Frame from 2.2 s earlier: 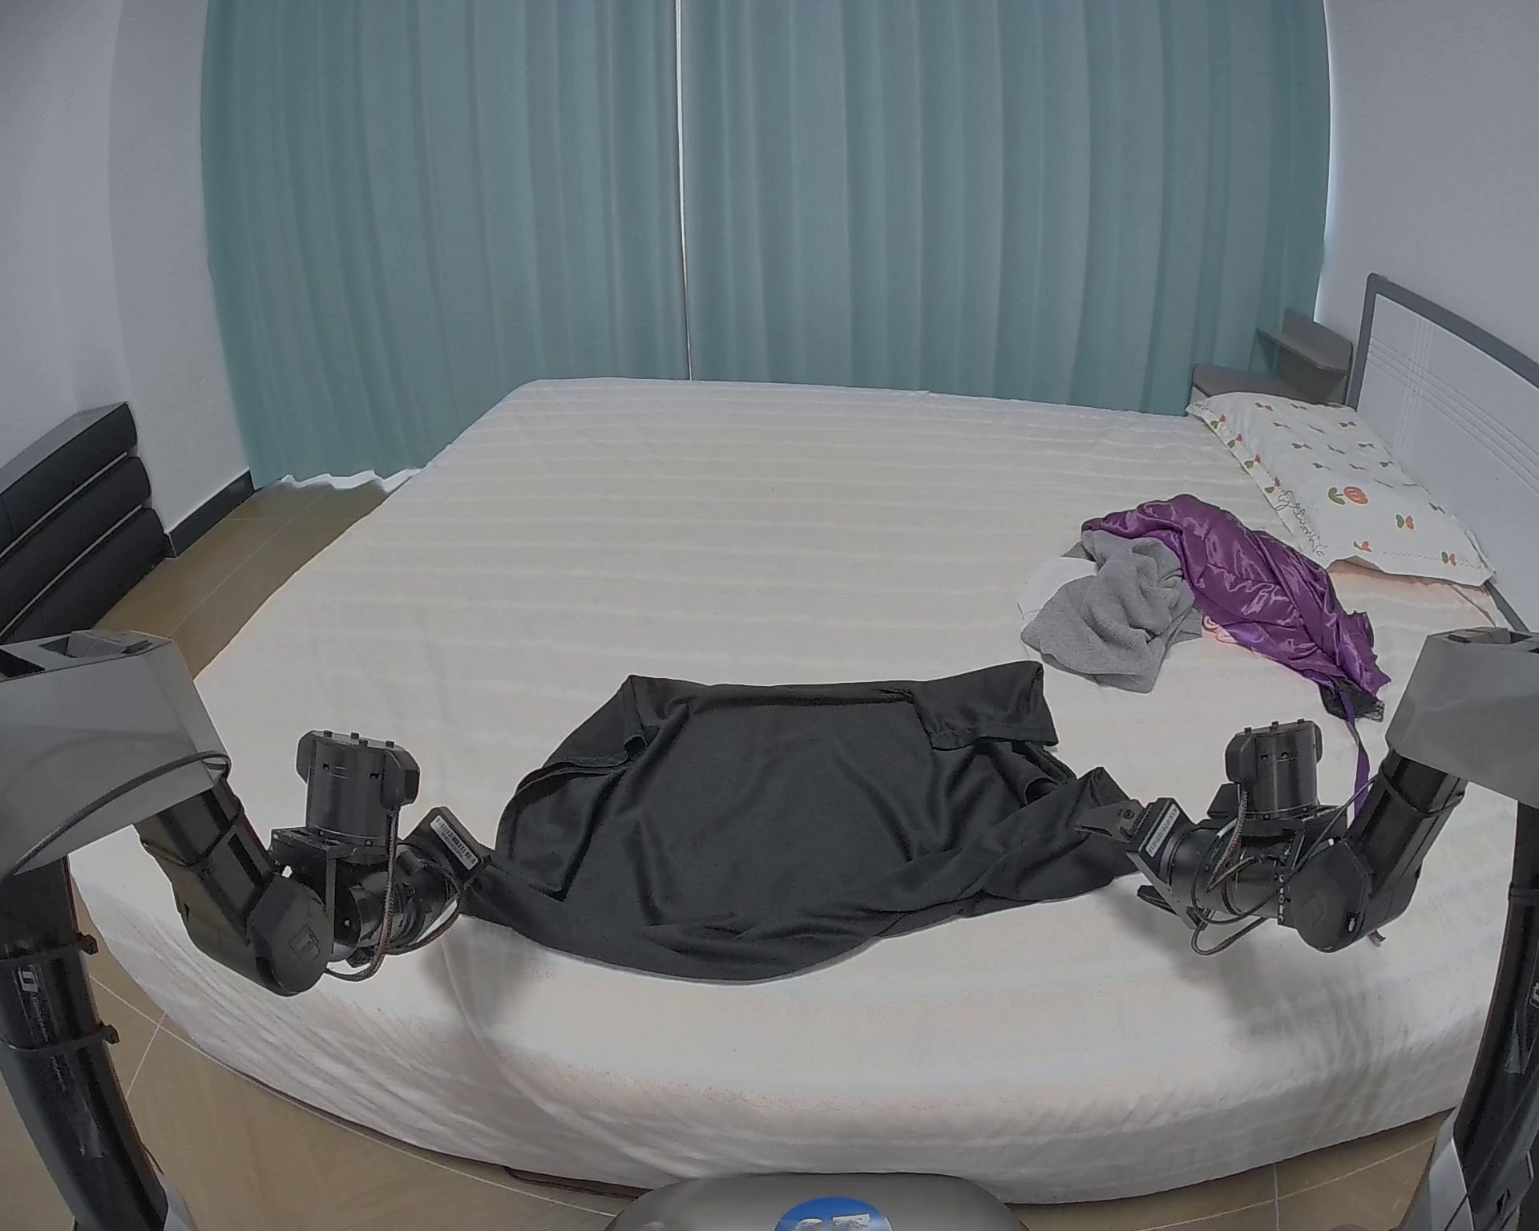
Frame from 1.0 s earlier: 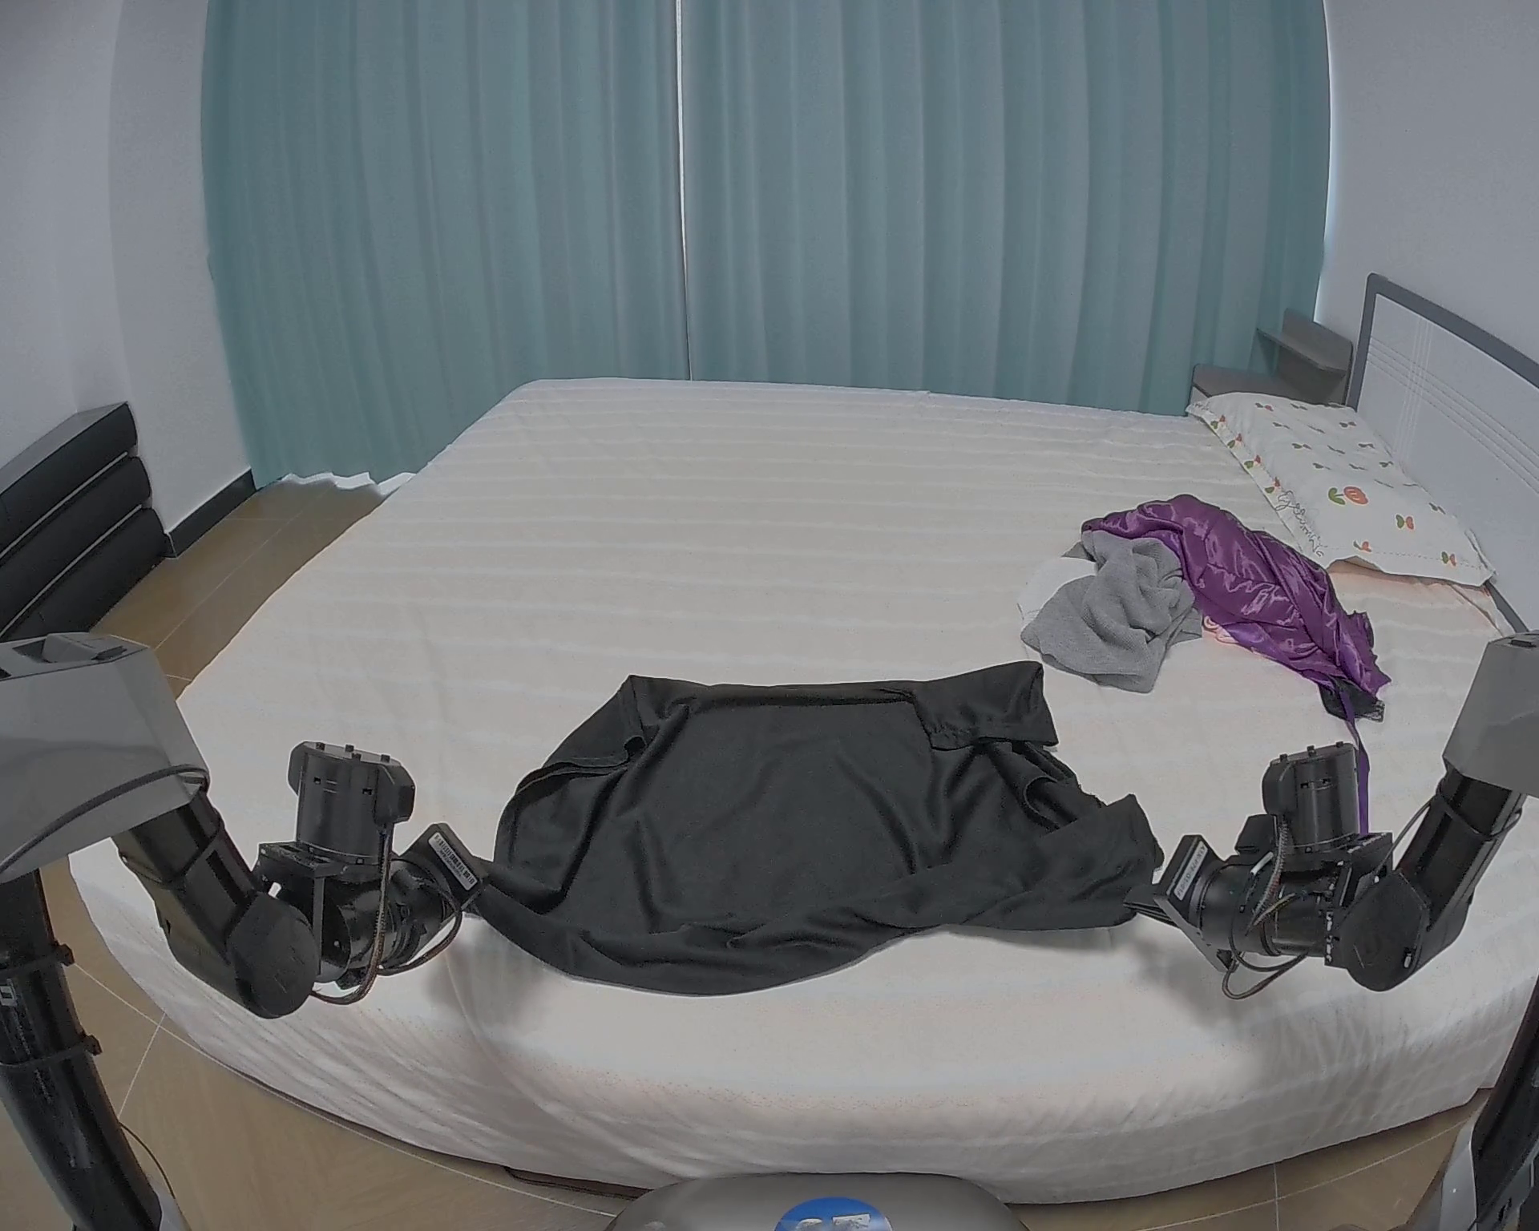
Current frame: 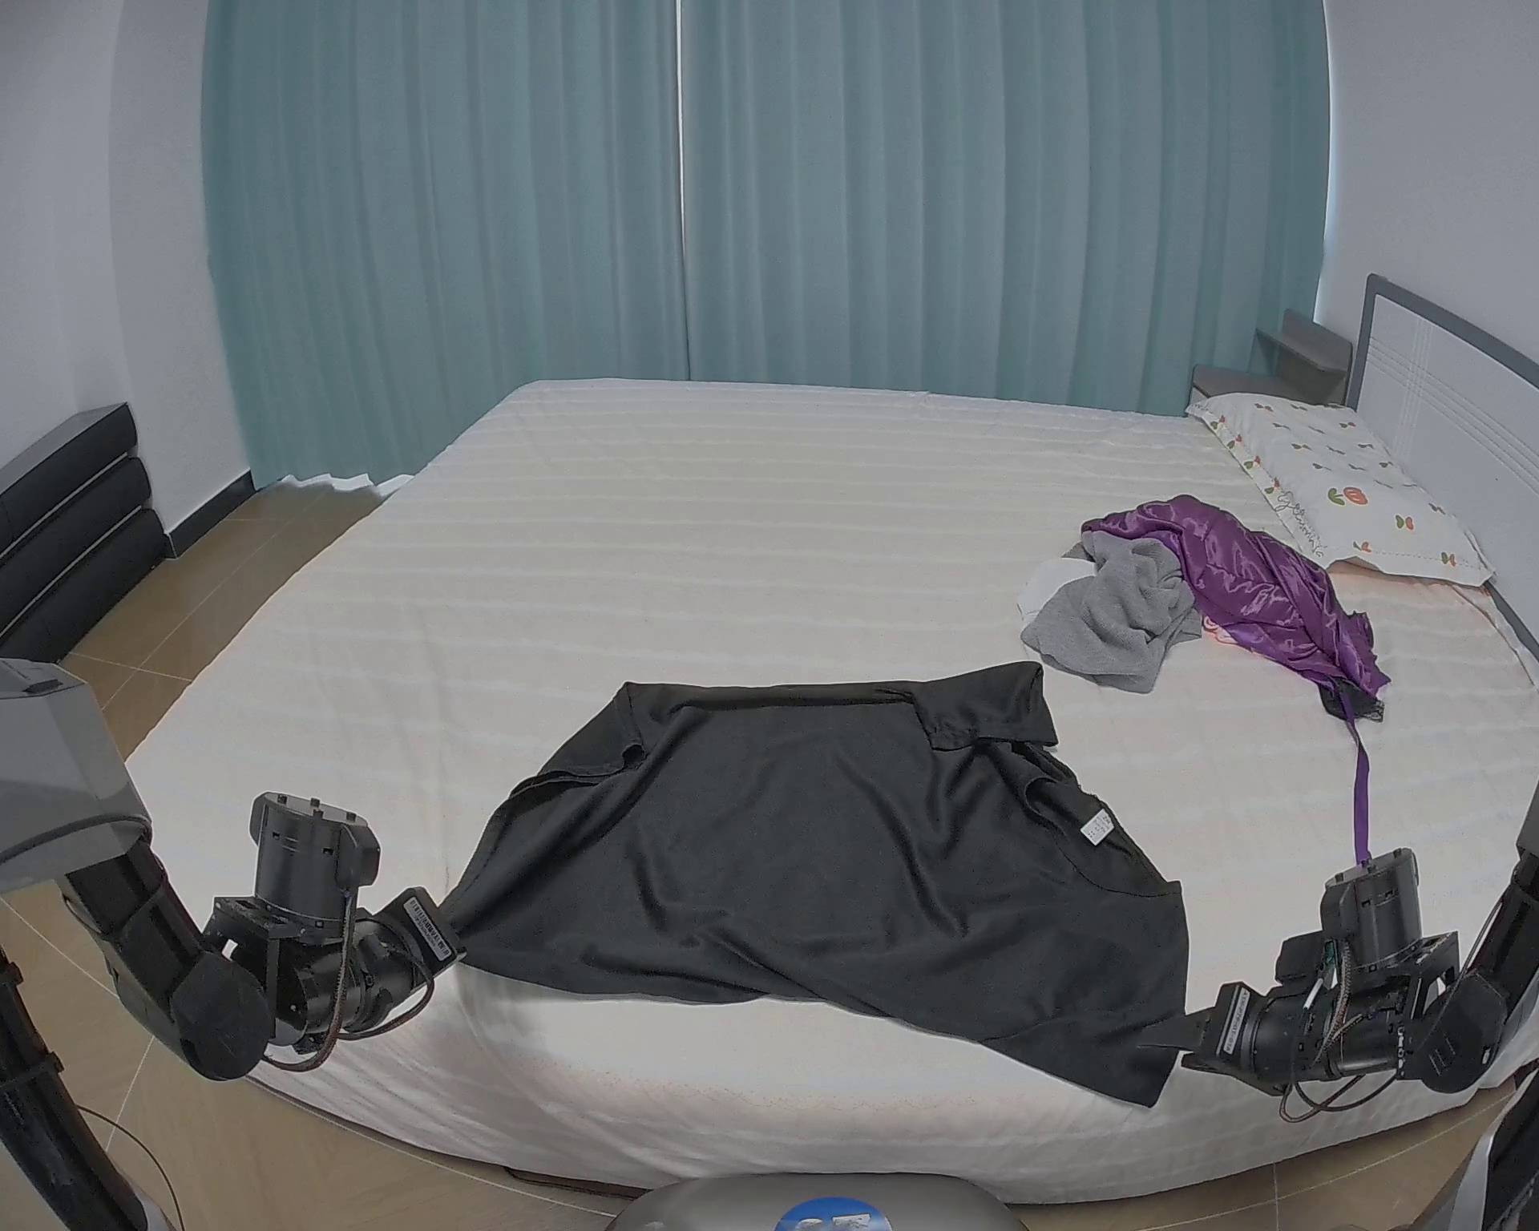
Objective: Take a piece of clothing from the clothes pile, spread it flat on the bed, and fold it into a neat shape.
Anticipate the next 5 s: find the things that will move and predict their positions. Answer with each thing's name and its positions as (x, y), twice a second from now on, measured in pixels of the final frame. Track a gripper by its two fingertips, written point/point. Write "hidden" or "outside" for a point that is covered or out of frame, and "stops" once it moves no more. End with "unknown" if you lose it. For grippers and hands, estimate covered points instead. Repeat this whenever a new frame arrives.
robot's right gripper: (1149, 1038)/(1186, 1057) (1147, 969)/(1216, 1013) (1148, 964)/(1184, 989) (1151, 912)/(1154, 914) (1131, 811)/(1134, 814) (1106, 787)/(1109, 789) (1080, 774)/(1139, 827) (1116, 892)/(1179, 946) (1097, 944)/(1164, 997) (1117, 976)/(1121, 979) (1158, 989)/(1161, 992)

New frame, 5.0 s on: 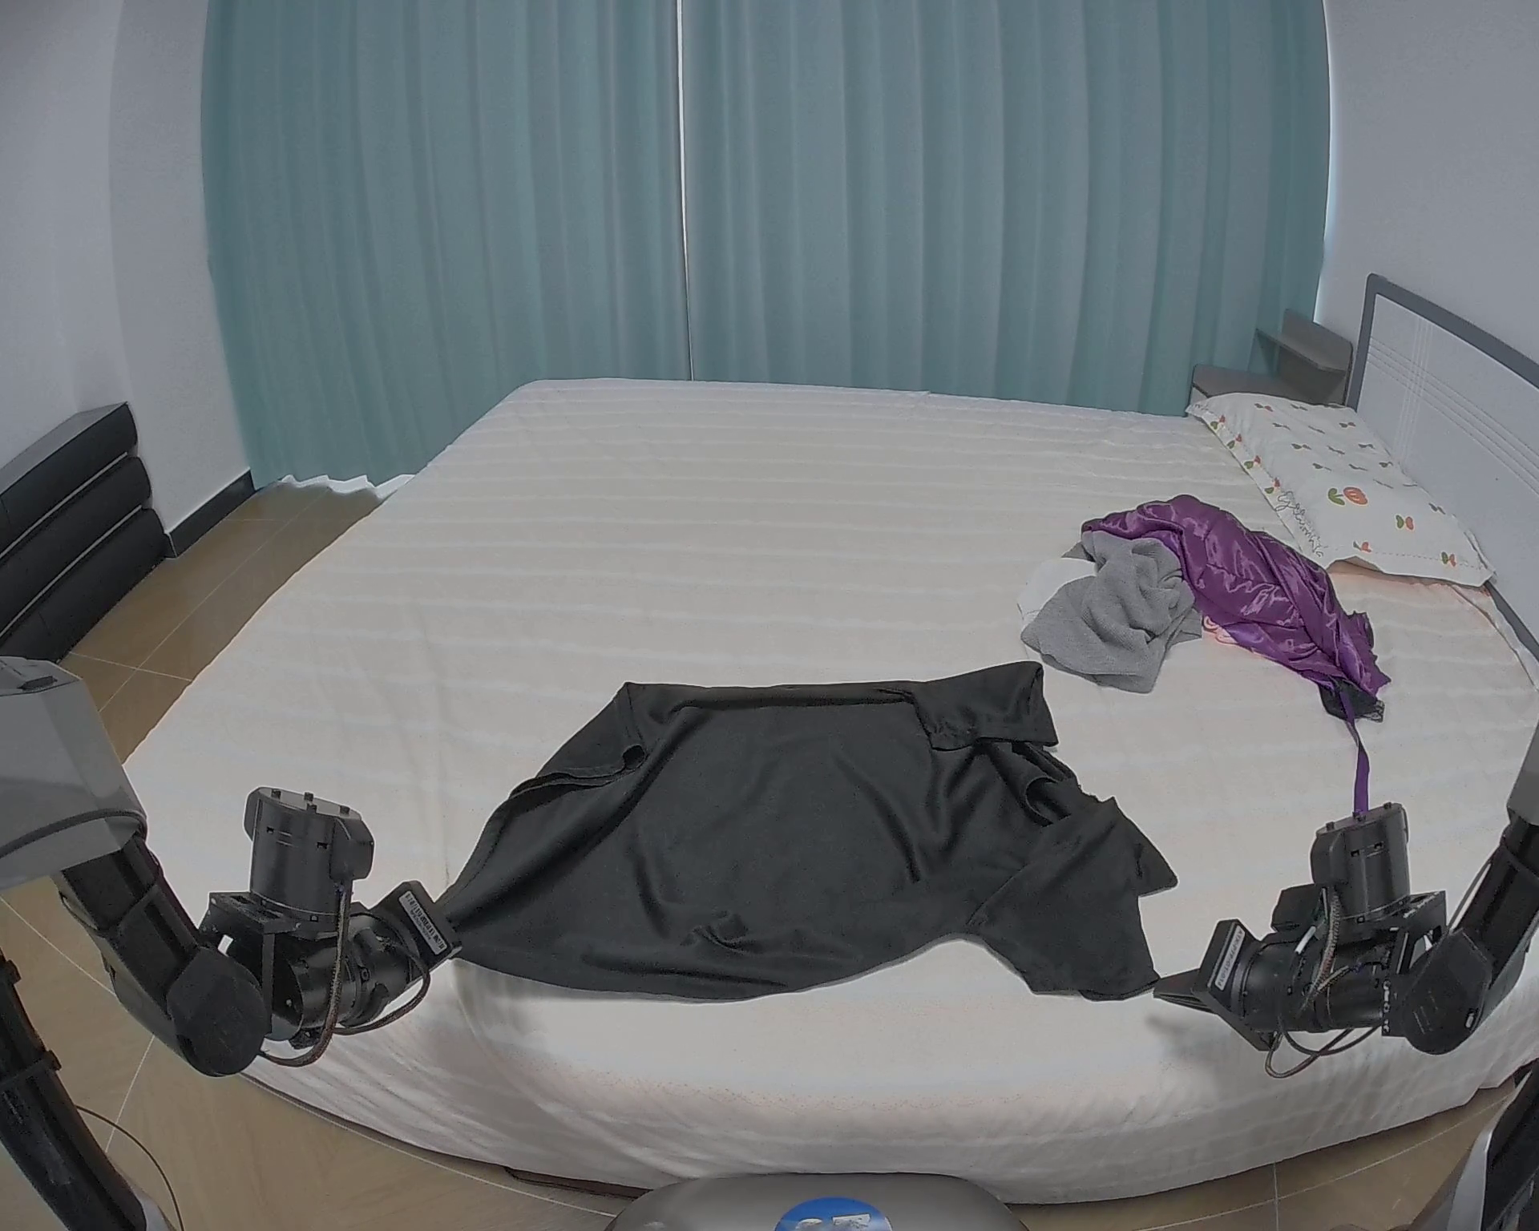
black T-shirt: (815, 842) (812, 842) (809, 844) (806, 847) (803, 853) (800, 873) (798, 891) stops
robot's left gripper: (436, 937)/(441, 933) (427, 938)/(432, 934) (427, 940)/(431, 937) (378, 915)/(458, 848) (430, 847)/(501, 778) (444, 873)/(509, 798) (448, 875)/(514, 801) (471, 805)/(536, 730) (576, 763)/(645, 693) (623, 790)/(693, 727) (543, 758)/(615, 707)
robot's right gripper: (1158, 989)/(1161, 992) (1192, 1052)/(1196, 1054) (1182, 1032)/(1193, 1039) (1116, 934)/(1184, 983) (1113, 929)/(1179, 980) (1118, 926)/(1177, 988) stops

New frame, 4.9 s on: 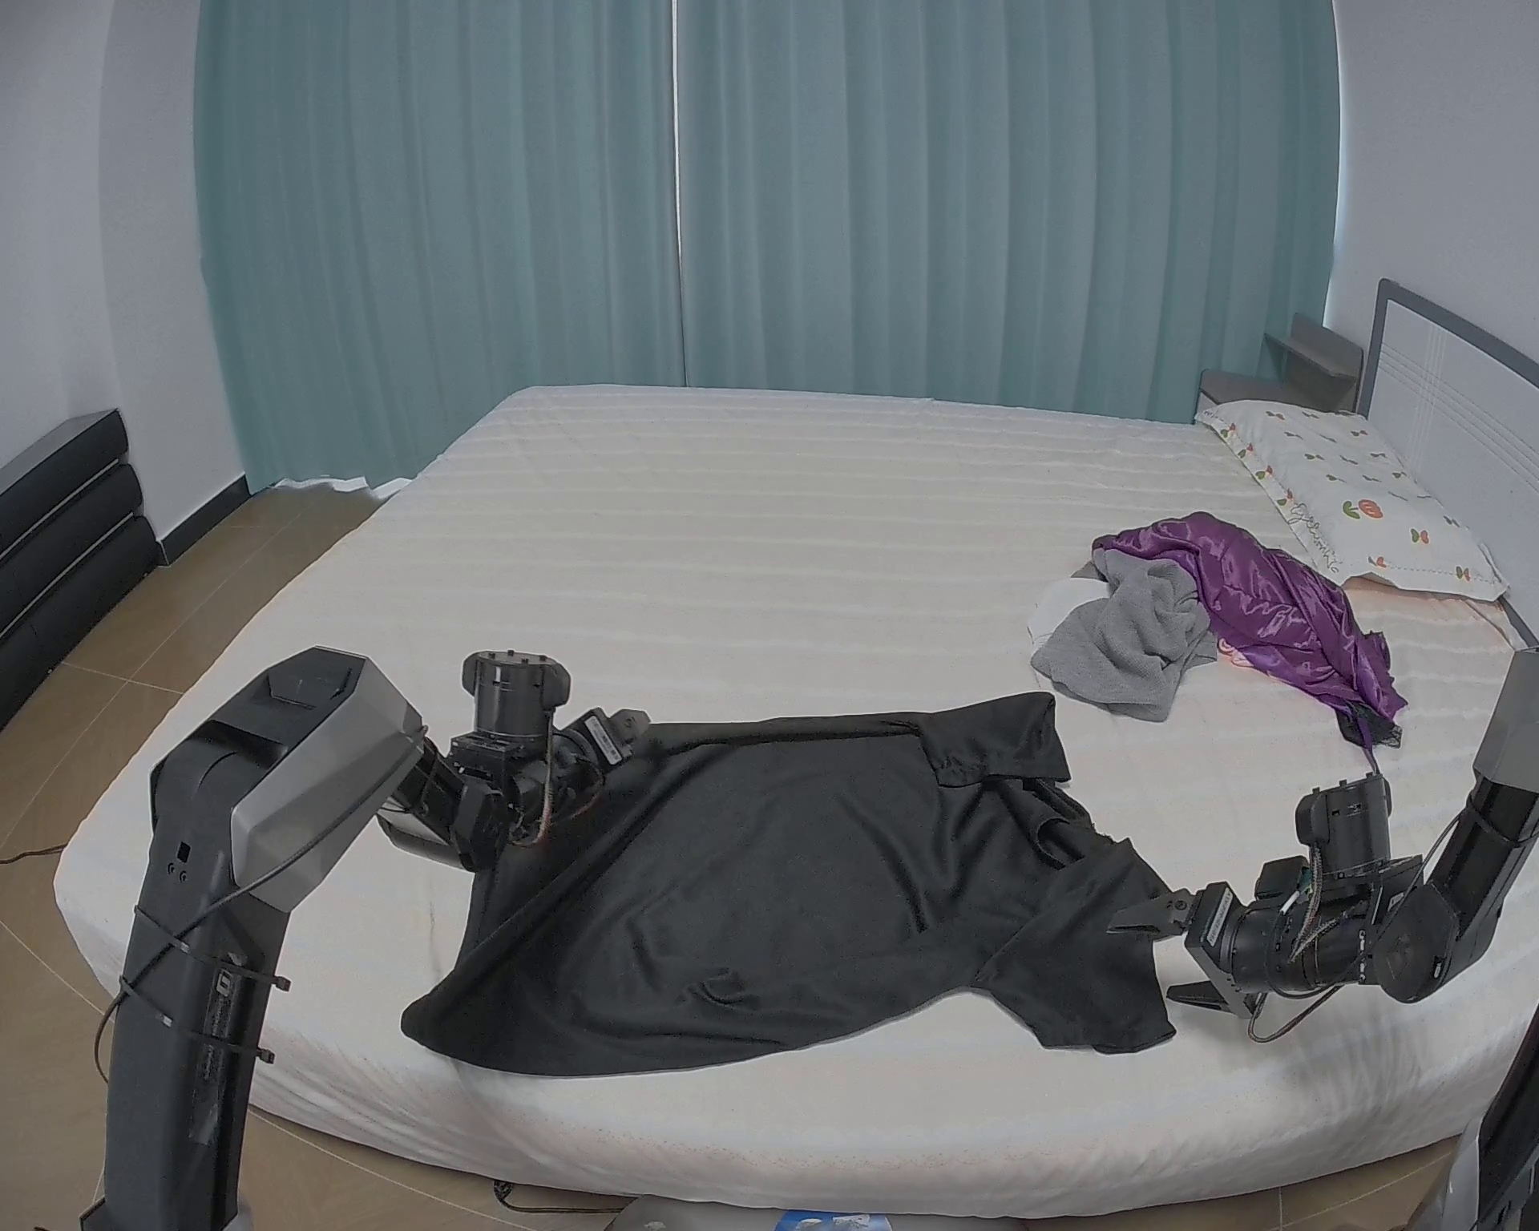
robot's left gripper: (564, 769)/(637, 718) (485, 698)/(549, 642) (469, 730)/(534, 673) (531, 740)/(604, 684) (603, 779)/(684, 725) (561, 775)/(636, 721) (482, 721)/(548, 665) (475, 747)/(541, 693) (514, 728)/(518, 725) (500, 684)/(504, 680) (507, 670)/(511, 666)
robot's right gripper: (1114, 927)/(1171, 991) (1115, 927)/(1172, 991) (1113, 930)/(1170, 995) (1113, 932)/(1170, 996) (1111, 932)/(1168, 996) (1108, 936)/(1165, 998) (1107, 936)/(1164, 999) (1106, 938)/(1164, 1000) (1104, 865)/(1159, 929) (1035, 745)/(1101, 805) (1011, 741)/(1027, 752)

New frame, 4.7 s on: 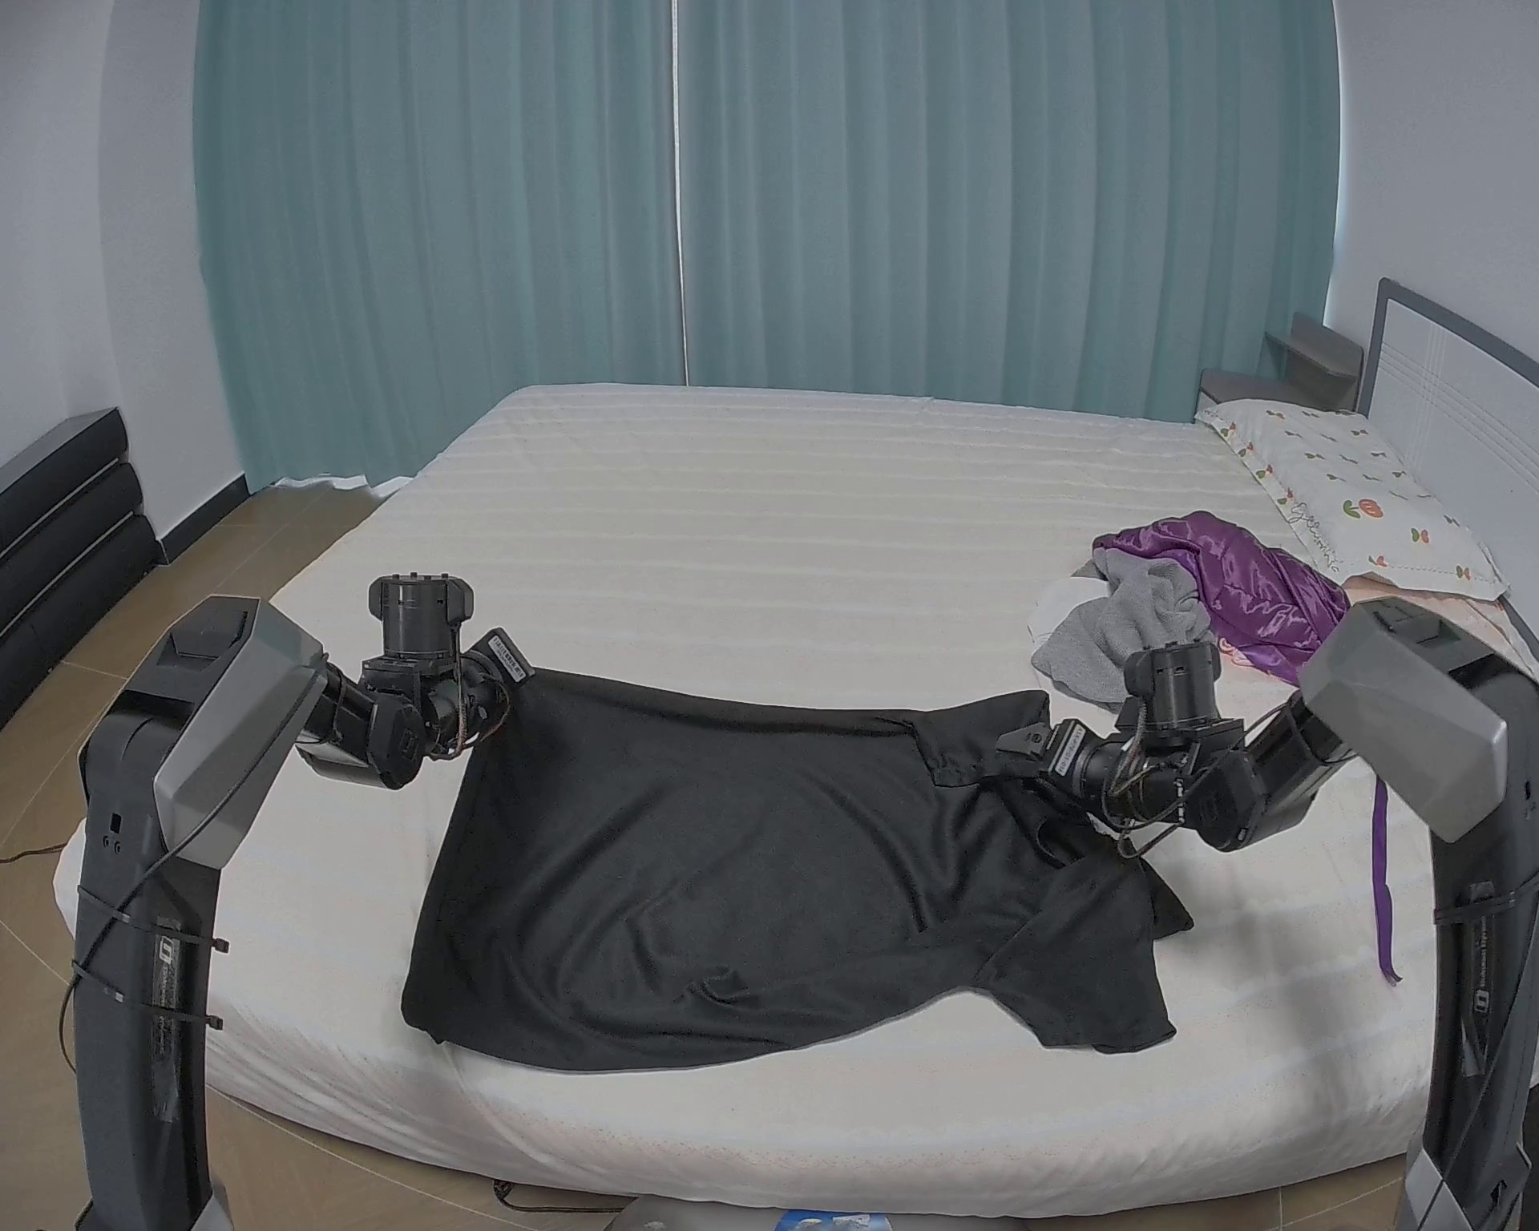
black T-shirt: (774, 870) (777, 870) (782, 856) (784, 862) (786, 850) (789, 834) stops
robot's left gripper: (500, 673)/(504, 669) (511, 669)/(515, 665) (512, 666)/(516, 662) (515, 681)/(519, 677) (516, 686)/(520, 682) (507, 655)/(512, 652) (507, 631)/(511, 628) (502, 672)/(544, 637) (468, 725)/(538, 669) (428, 836)/(506, 769) (420, 928)/(494, 851)
robot's right gripper: (1004, 748)/(1073, 799) (1027, 705)/(1031, 708) (1058, 650)/(1066, 656) (1041, 674)/(1101, 721) (1053, 692)/(1067, 703) (1106, 623)/(1109, 626) (1116, 632)/(1119, 634) (1083, 654)/(1127, 695) (1098, 693)/(1151, 750) (1134, 799)/(1185, 866) (1147, 889)/(1193, 956)

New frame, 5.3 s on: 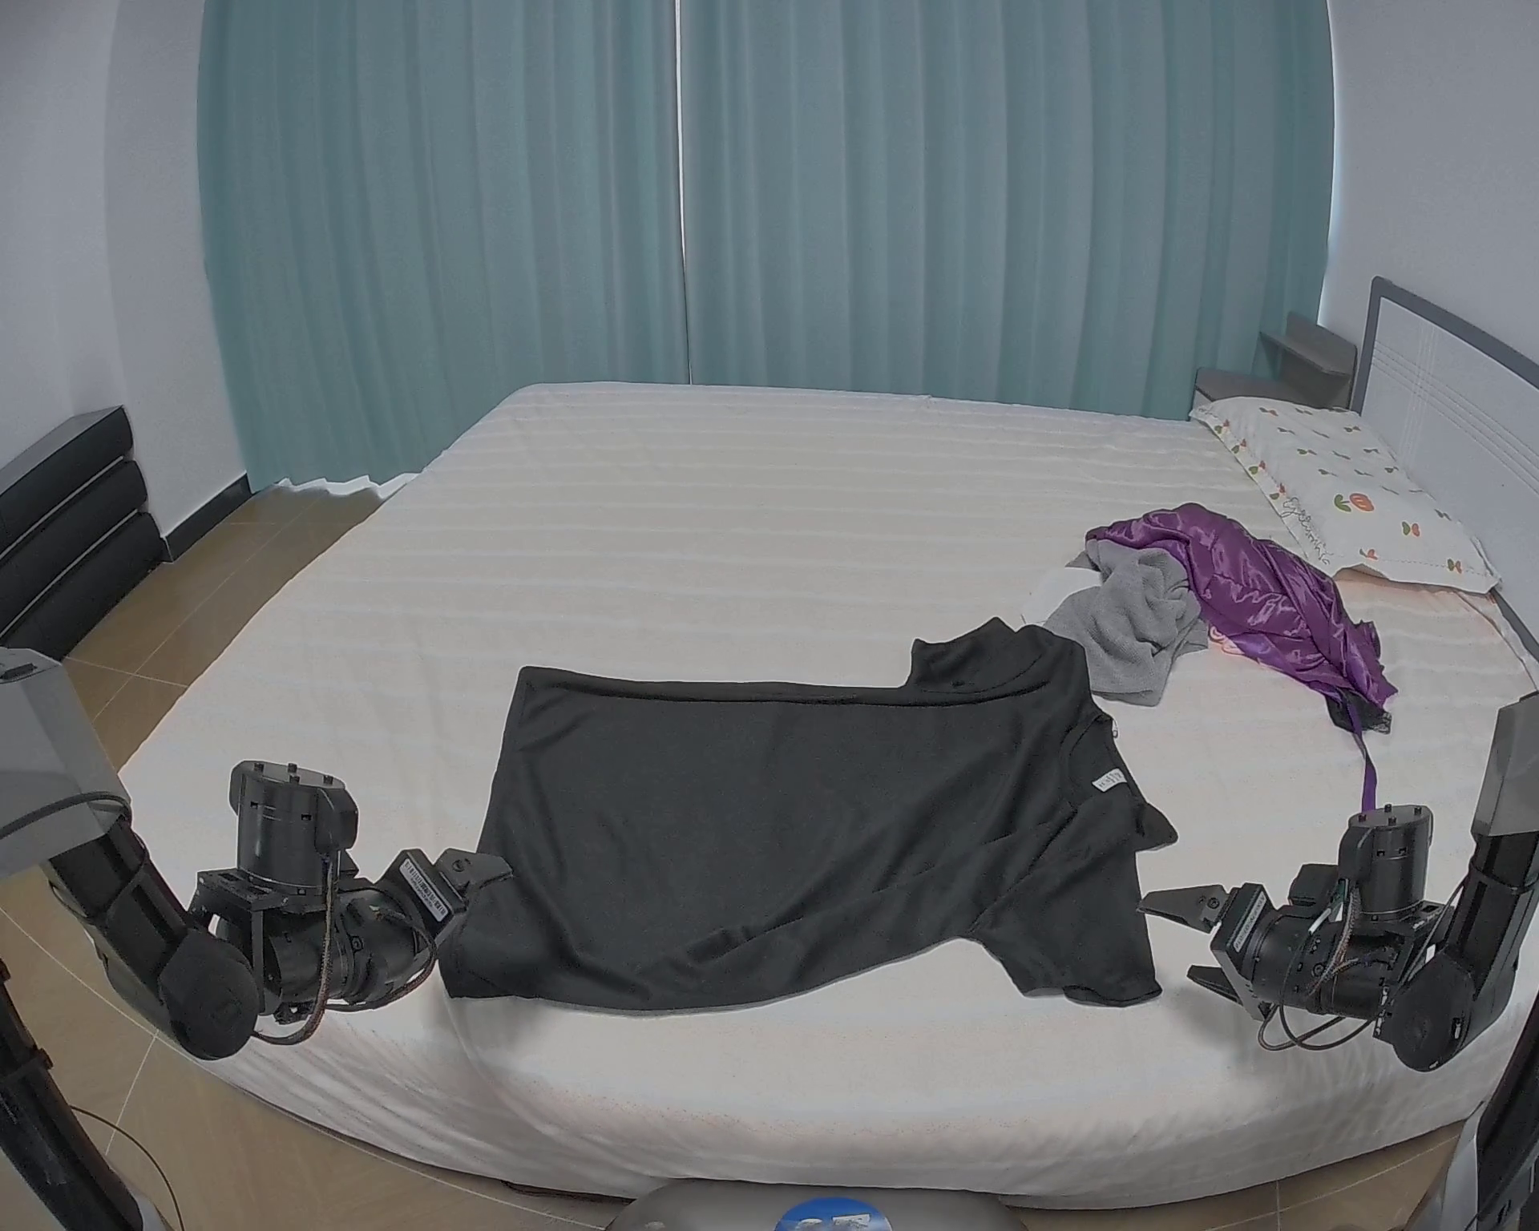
black T-shirt: (798, 827) (776, 825) (762, 830) stops
robot's left gripper: (430, 948)/(500, 868) (453, 955)/(521, 873) (395, 979)/(477, 915) (376, 975)/(452, 911) (397, 978)/(401, 974) (361, 951)/(365, 948) (349, 956)/(354, 953) (354, 951)/(358, 948) (364, 955)/(367, 951) (346, 988)/(401, 920) (356, 1005)/(411, 951)

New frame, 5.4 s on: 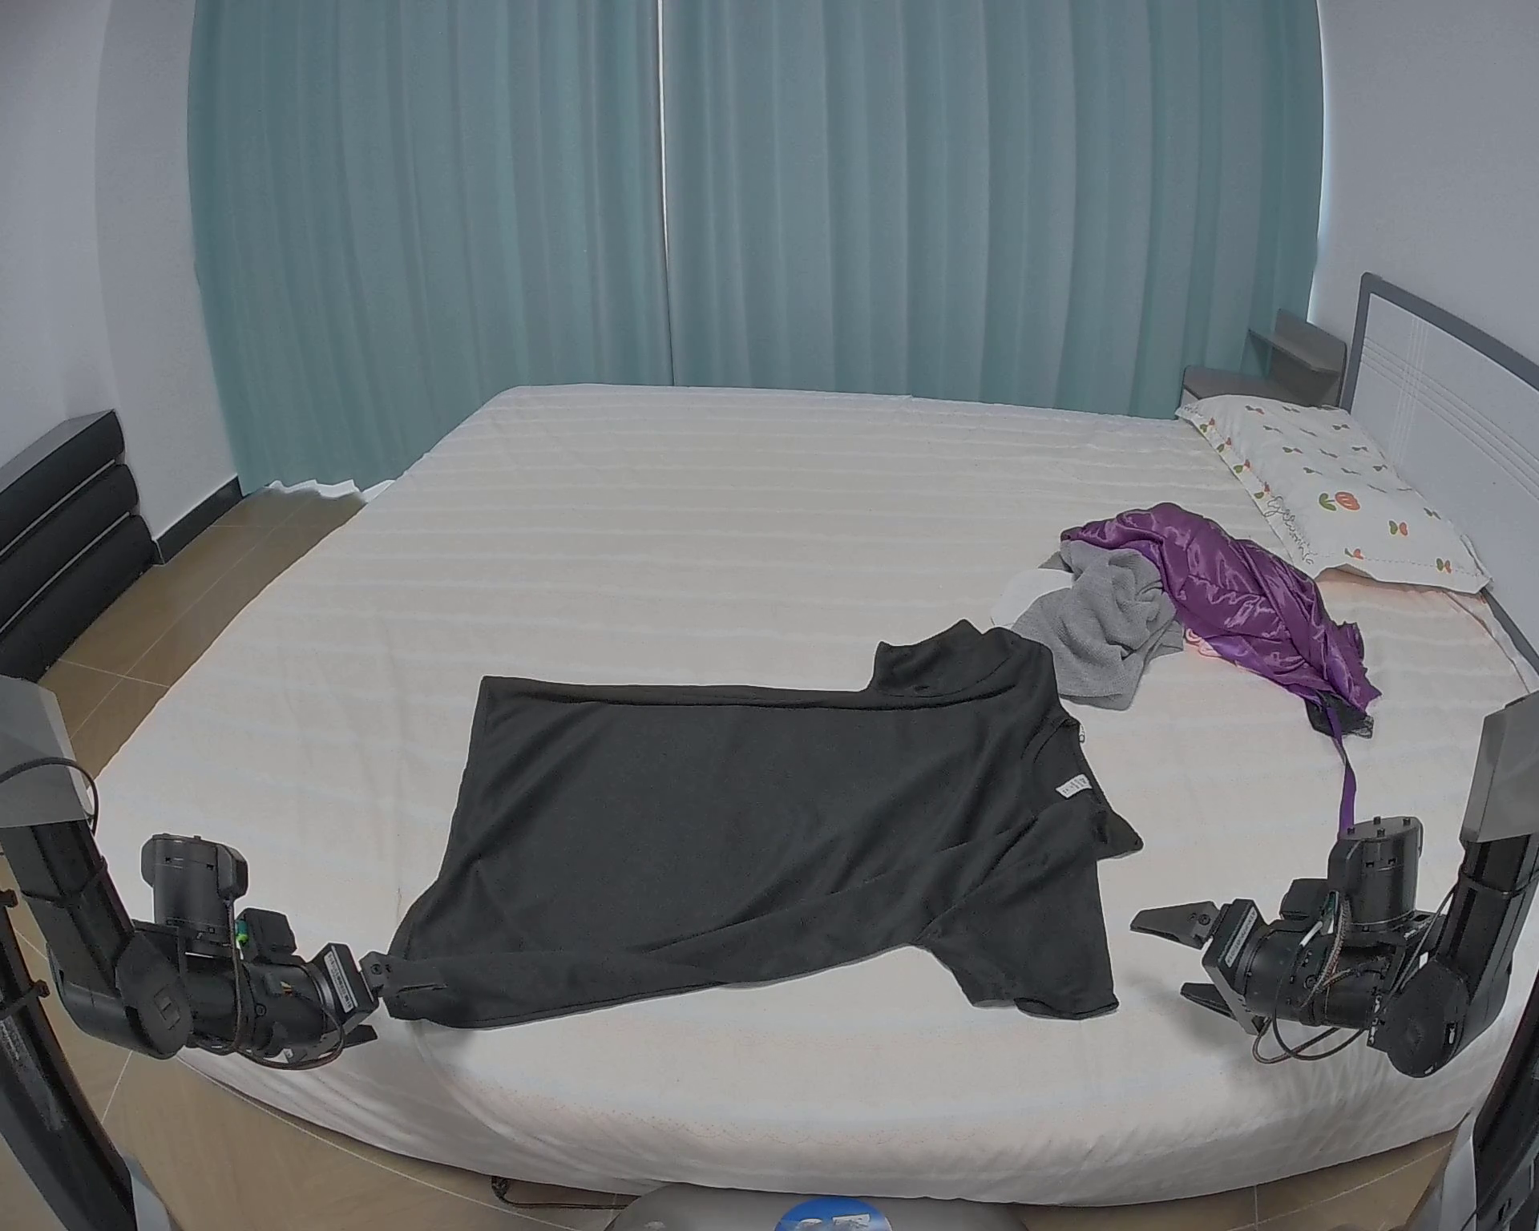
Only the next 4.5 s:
black T-shirt: (753, 837) (753, 835) (753, 832) (753, 832) (751, 832) (767, 846) (788, 864) (796, 877) stops
robot's left gripper: (373, 1029)/(439, 979) (405, 1009)/(413, 1002) (375, 987)/(379, 983) (372, 977)/(376, 974) (372, 975)/(376, 972) (368, 972)/(372, 969) (366, 972)/(370, 969) (369, 981)/(374, 978) (342, 1011)/(409, 953) (342, 1004)/(407, 945)
robot's right gripper: (1137, 923)/(1186, 988) (1138, 922)/(1187, 987) (1132, 931)/(1183, 995) (1081, 943)/(1140, 1002) (1079, 962)/(1093, 976) (1132, 982)/(1135, 986) (1177, 1070)/(1181, 1072) (1198, 1125)/(1201, 1126) (1139, 1042)/(1217, 1073) (1091, 970)/(1163, 1009)

